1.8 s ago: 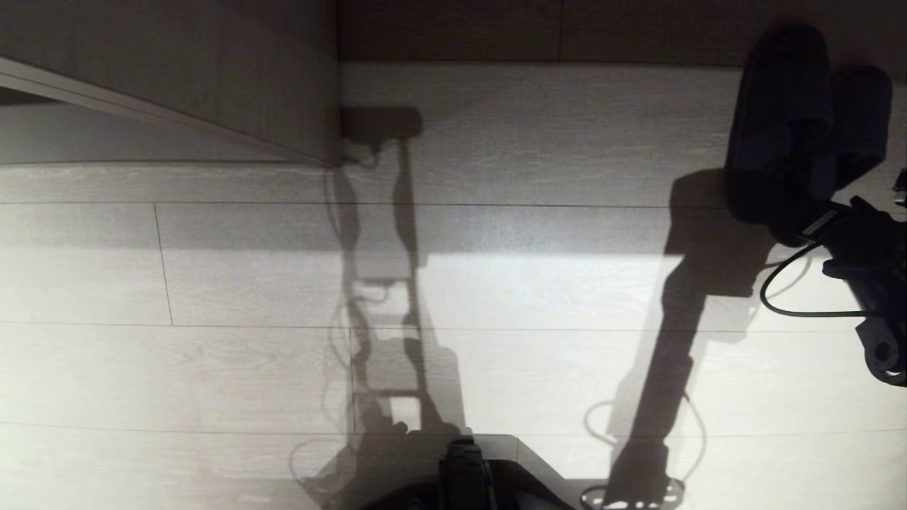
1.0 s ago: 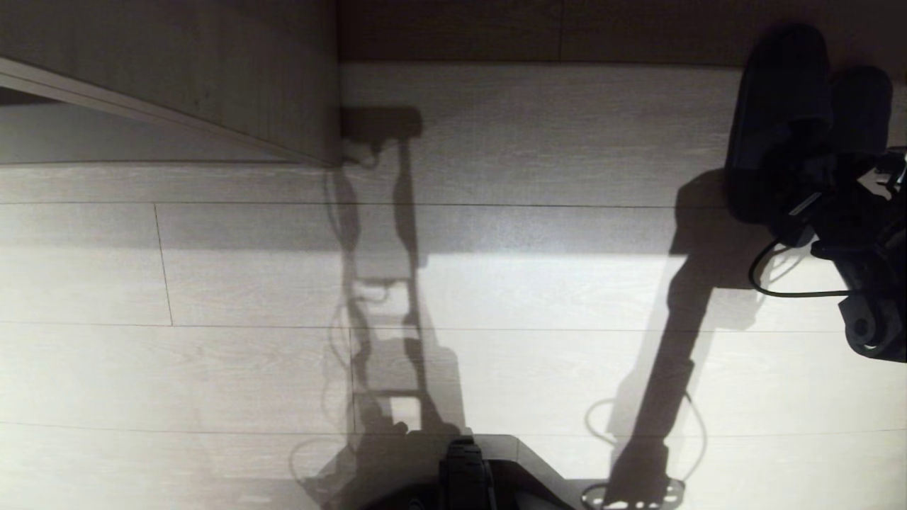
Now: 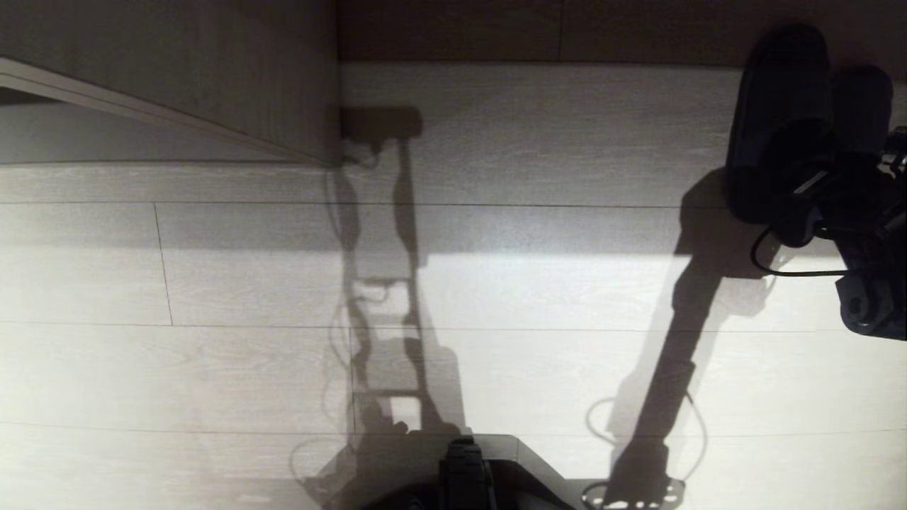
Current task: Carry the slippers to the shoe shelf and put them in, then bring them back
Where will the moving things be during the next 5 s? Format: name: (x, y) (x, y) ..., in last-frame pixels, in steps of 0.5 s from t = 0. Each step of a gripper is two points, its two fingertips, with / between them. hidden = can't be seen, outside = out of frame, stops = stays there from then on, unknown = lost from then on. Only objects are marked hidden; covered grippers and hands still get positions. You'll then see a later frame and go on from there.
dark gray slipper: (779, 123) (780, 123) (781, 123) (781, 123) (781, 126) (789, 127) (810, 124) (818, 147) (819, 226) (830, 363) (840, 456)
dark gray slipper: (832, 154) (833, 154) (834, 152) (835, 152) (836, 150) (845, 145) (863, 142) (880, 165) (892, 236) (899, 347) (903, 423)
robot's right gripper: (786, 142)/(851, 155) (788, 137)/(852, 150) (786, 125)/(851, 135) (785, 126)/(849, 137) (803, 131)/(831, 135) (818, 132)/(820, 132) (837, 125)/(839, 126) (853, 135)/(855, 136) (851, 190)/(854, 190) (872, 336)/(875, 336) (892, 465)/(896, 464)

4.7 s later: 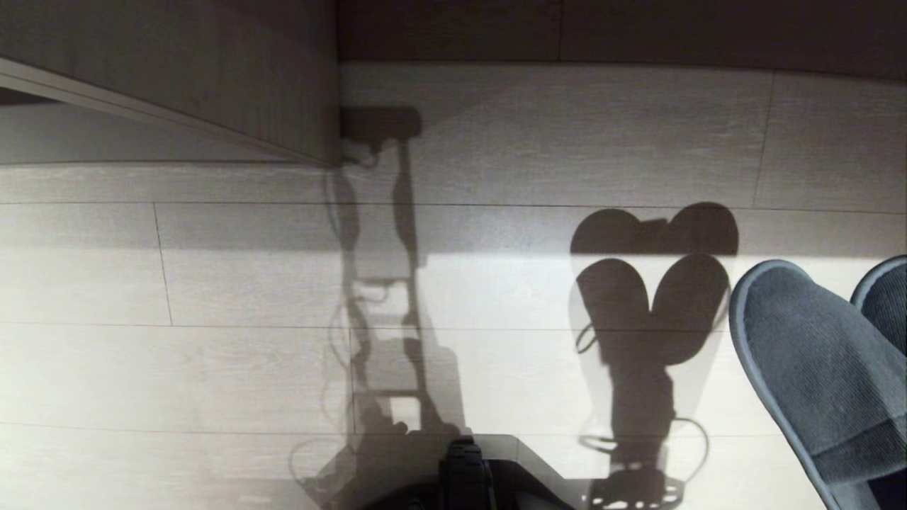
dark gray slipper: (838, 422) (841, 483) (833, 499) (853, 497) stops
dark gray slipper: (903, 392) (903, 448) (904, 475) (905, 488) (906, 489) (906, 489) (906, 489) (906, 489) (906, 489) (906, 489) hidden
robot's right gripper: (888, 399)/(892, 398) outside/(890, 509) outside outside stops

